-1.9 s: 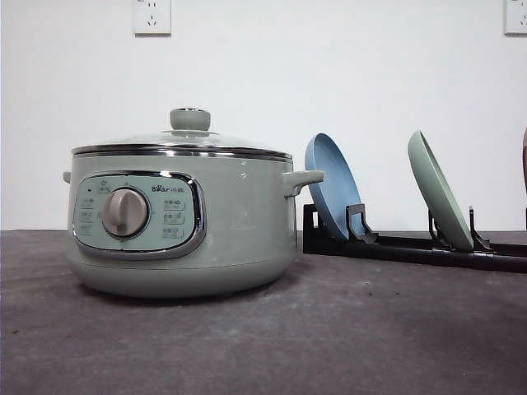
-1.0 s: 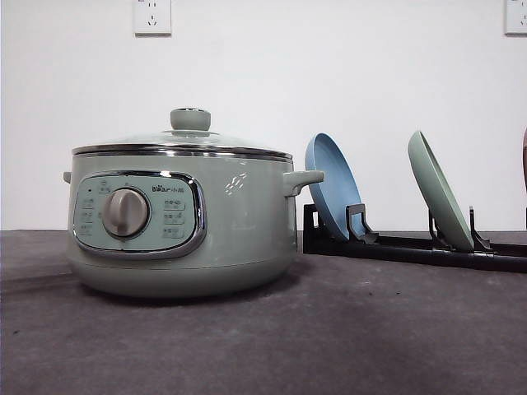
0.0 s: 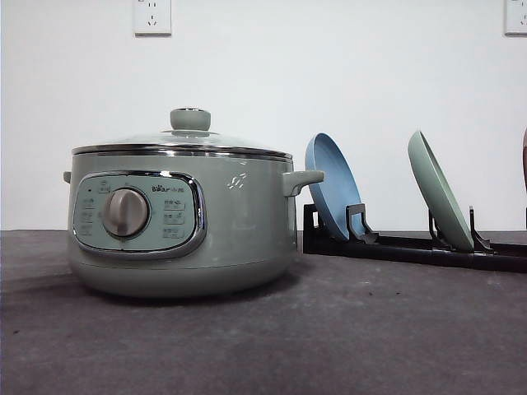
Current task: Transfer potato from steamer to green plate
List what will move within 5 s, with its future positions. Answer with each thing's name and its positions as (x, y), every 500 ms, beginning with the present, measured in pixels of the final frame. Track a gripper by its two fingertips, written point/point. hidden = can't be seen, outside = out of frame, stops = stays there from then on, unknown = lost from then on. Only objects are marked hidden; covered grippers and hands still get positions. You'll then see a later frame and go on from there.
green plate: (440, 191) (440, 191) (440, 191) (440, 191) (440, 191) (440, 191) (440, 191) (438, 175) (422, 93) (484, 29) (506, 10)
robot's right gripper: outside outside outside outside/(458, 38) (382, 89)/(427, 110) (393, 134)/(423, 146) (399, 147)/(414, 154) (402, 149)/(402, 149) (398, 38)/(398, 38) outside outside

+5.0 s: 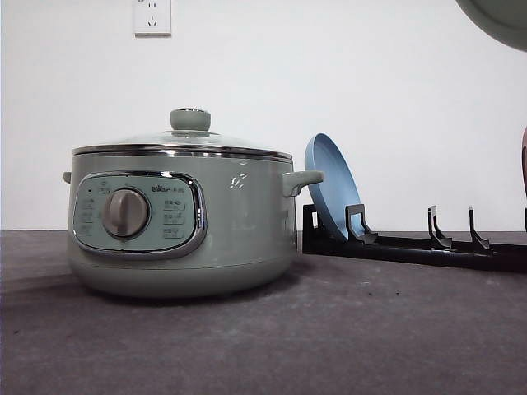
green plate: (506, 10) (496, 124) (481, 207) (465, 283) (455, 328) stops
robot's left gripper: outside outside outside outside outside outside outside outside outside (123, 15)/outside (197, 93)/(243, 72)
robot's right gripper: outside (474, 62)/(475, 62) (423, 232)/(424, 232) (389, 326)/(389, 325) (348, 369)/(399, 337) (300, 67)/(366, 108) outside outside outside outside outside

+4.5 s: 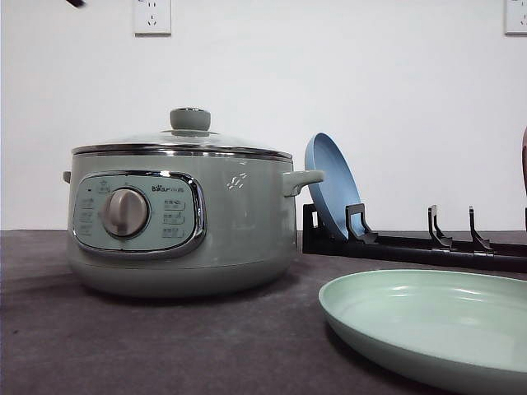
glass steamer lid: (184, 140) (184, 140) (184, 140) (184, 140) (183, 136) (179, 116) (177, 73) (107, 64) (36, 54) (9, 51) (10, 51)
robot's left gripper: (123, 15)/outside (197, 93)/(243, 72) (209, 127)/(251, 114) (214, 139)/(243, 132) (225, 135)/(225, 135) (221, 110)/(221, 110) (216, 59)/(216, 59) (139, 27)/(139, 27) (16, 29)/(16, 29) outside outside
robot's right gripper: outside outside outside outside outside outside outside outside outside outside/(374, 6) (174, 49)/(217, 87)

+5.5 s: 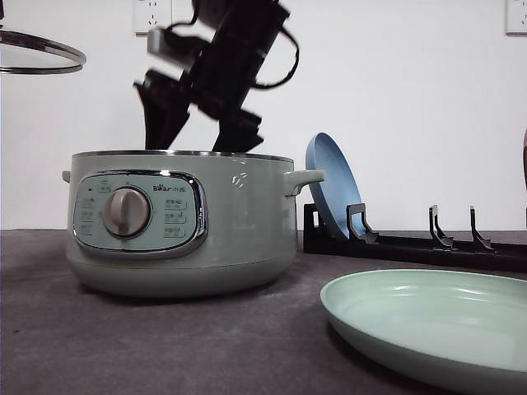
brown potato: hidden hidden hidden (229, 80) (315, 27) (451, 79) (494, 199) (484, 273) (477, 303) stops
robot's right gripper: (145, 165)/(187, 175) (145, 207)/(185, 210) (159, 227)/(175, 228) (194, 116)/(210, 122) outside/(315, 2) (468, 3)/(487, 16) (464, 231)/(492, 241) (441, 271)/(468, 281) (438, 316)/(465, 325) (419, 275)/(479, 297) outside/(514, 32)

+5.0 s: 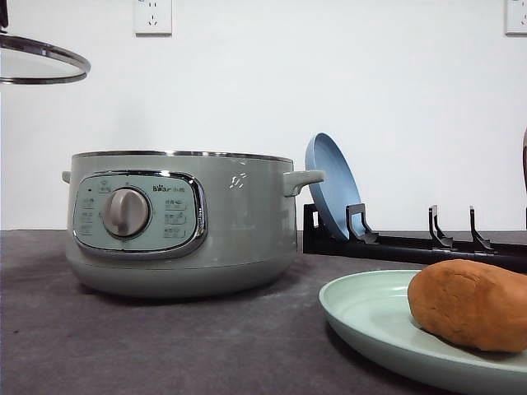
glass steamer lid: (14, 58) (23, 58) (65, 47) (145, 34) (177, 44) (185, 95) (181, 114) (182, 130) (184, 138) stops
robot's left gripper: (5, 37)/(5, 37) (13, 42)/(13, 42) (96, 36)/(96, 36) (186, 17)/(186, 17) (219, 27)/(219, 27) (227, 82)/(227, 82) (218, 107)/(218, 107) (224, 127)/(224, 127) (224, 137)/(224, 137) (223, 137)/(223, 137) (208, 141)/(240, 134)
robot's right gripper: outside/(514, 32) outside outside outside stops

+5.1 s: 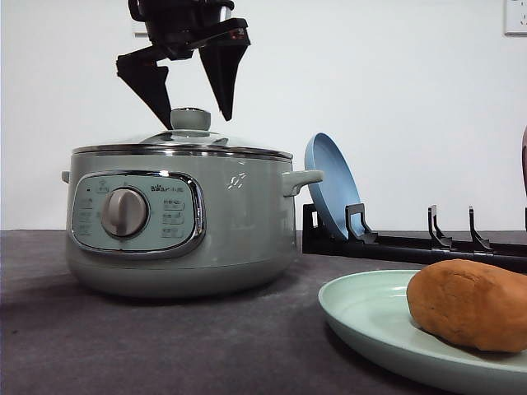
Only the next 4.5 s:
robot's left gripper: (204, 140)/(250, 130) (171, 37)/(219, 15) outside outside outside outside outside outside outside outside

